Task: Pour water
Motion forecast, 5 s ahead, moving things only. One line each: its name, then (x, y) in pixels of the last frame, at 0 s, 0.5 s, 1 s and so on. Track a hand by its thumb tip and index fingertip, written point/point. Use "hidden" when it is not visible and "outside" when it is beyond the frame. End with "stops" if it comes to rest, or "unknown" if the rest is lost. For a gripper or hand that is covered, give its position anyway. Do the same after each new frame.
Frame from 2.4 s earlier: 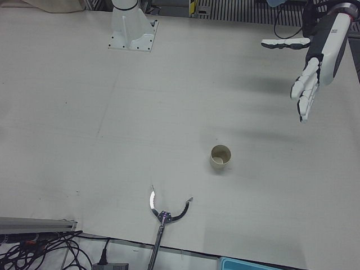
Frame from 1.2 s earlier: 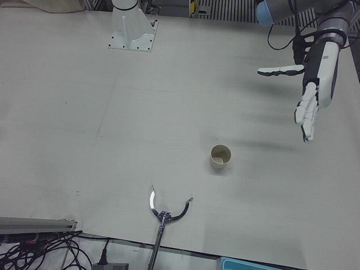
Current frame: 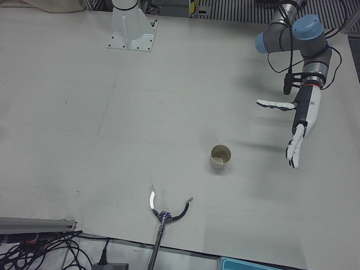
white five-fingered robot hand: (257, 102)/(289, 159) (242, 113)/(267, 166) (228, 123)/(246, 174) (224, 129)/(239, 178) (224, 131)/(240, 179) (225, 133)/(240, 180) (224, 135)/(237, 181) (220, 138)/(229, 182) (218, 139)/(222, 176) (215, 140)/(215, 169) (211, 142)/(210, 168)

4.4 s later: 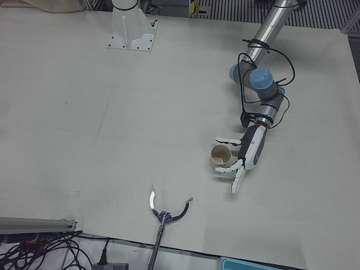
beige cup: (220, 156) (218, 156) (216, 155) (216, 154) (217, 152) (219, 151) (220, 150) (221, 149) (221, 148) (227, 147) (236, 147)
white five-fingered robot hand: (216, 140)/(216, 169) (212, 142)/(211, 168) (208, 144)/(207, 167) (208, 143)/(206, 165) (211, 142)/(208, 162) (214, 140)/(210, 160) (214, 135)/(211, 158) (214, 129)/(212, 157) (213, 123)/(213, 156) (217, 121)/(218, 156) (224, 121)/(226, 155)

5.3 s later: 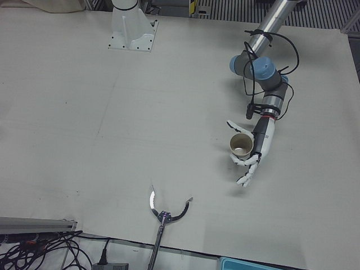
beige cup: (241, 146) (247, 145) (253, 144) (257, 142) (261, 141) (265, 139) (267, 137) (270, 136) stops
white five-fingered robot hand: (228, 121)/(231, 155) (231, 125)/(237, 155) (235, 129)/(242, 154) (239, 130)/(246, 152) (244, 131)/(250, 150) (247, 131)/(254, 149) (250, 129)/(257, 147) (252, 128)/(259, 146) stops

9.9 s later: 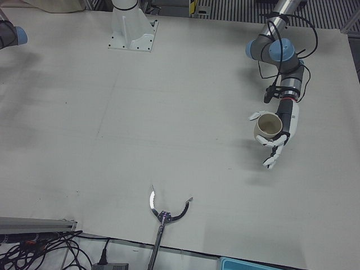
beige cup: (268, 127) (214, 128) (168, 122) (130, 114) (101, 103) (90, 98) (83, 93) (75, 89) (69, 84) (62, 79) (57, 74)
white five-fingered robot hand: (250, 119)/(256, 137) (199, 119)/(202, 136) (157, 110)/(158, 130) (123, 101)/(120, 121) (98, 91)/(89, 111) (89, 86)/(78, 106) (82, 82)/(70, 101) (76, 78)/(62, 97) (70, 73)/(55, 92) (64, 68)/(48, 87) (59, 64)/(42, 82)

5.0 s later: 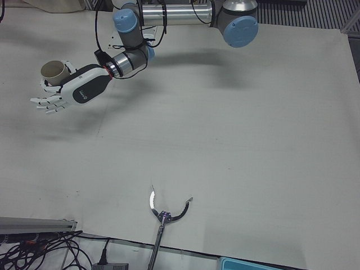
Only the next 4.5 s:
beige cup: (56, 74) (68, 81) (79, 88) (116, 104) (174, 126) (210, 136) (246, 146) (264, 151) stops
white five-fingered robot hand: (58, 64)/(42, 82) (69, 70)/(53, 89) (80, 76)/(65, 97) (115, 91)/(103, 113) (169, 113)/(163, 135) (200, 122)/(199, 145) (231, 132)/(235, 156) (247, 135)/(252, 160) (249, 131)/(253, 159) (250, 128)/(254, 159)

